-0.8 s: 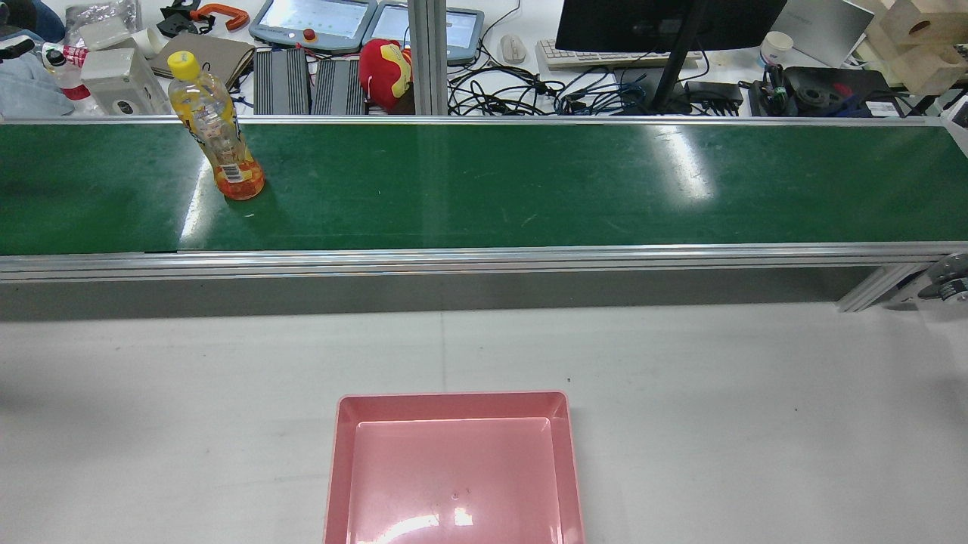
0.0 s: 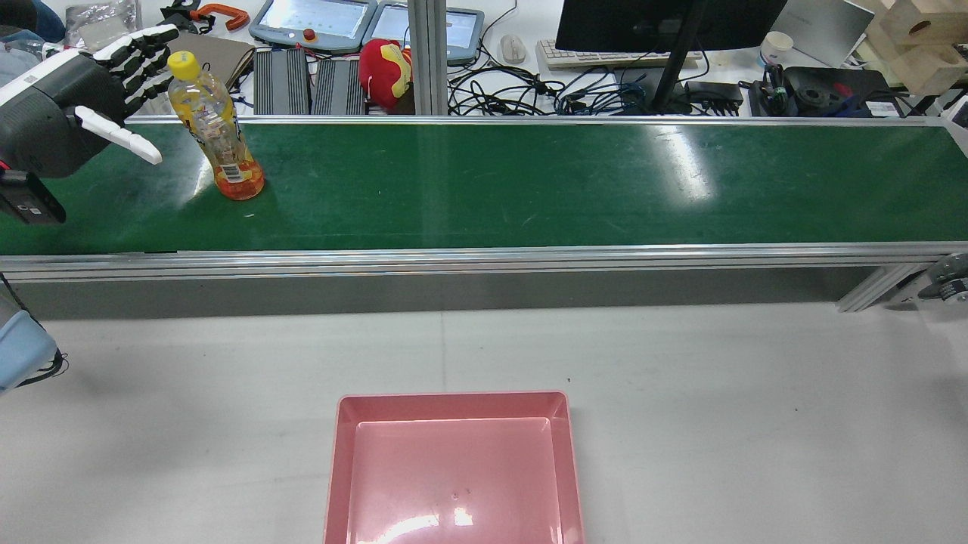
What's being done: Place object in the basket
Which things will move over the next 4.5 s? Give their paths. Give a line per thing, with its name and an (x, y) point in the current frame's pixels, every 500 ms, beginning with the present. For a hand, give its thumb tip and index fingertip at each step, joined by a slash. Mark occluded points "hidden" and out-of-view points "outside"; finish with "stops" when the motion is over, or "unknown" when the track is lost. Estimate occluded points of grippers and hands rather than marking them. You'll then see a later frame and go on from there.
orange drink bottle with yellow cap: (216, 131) (216, 131) (216, 131) (216, 131) (219, 133) (255, 185) (304, 255) (353, 326) (405, 438) (422, 473)
five-fingered robot hand: (159, 159)/(175, 29) (199, 183)/(212, 60) (208, 171)/(233, 70) (216, 163)/(243, 77) (246, 148)/(257, 97) (295, 193)/(302, 154) (349, 261)/(357, 224) (404, 328)/(412, 294) (456, 448)/(467, 408) (469, 510)/(496, 410)

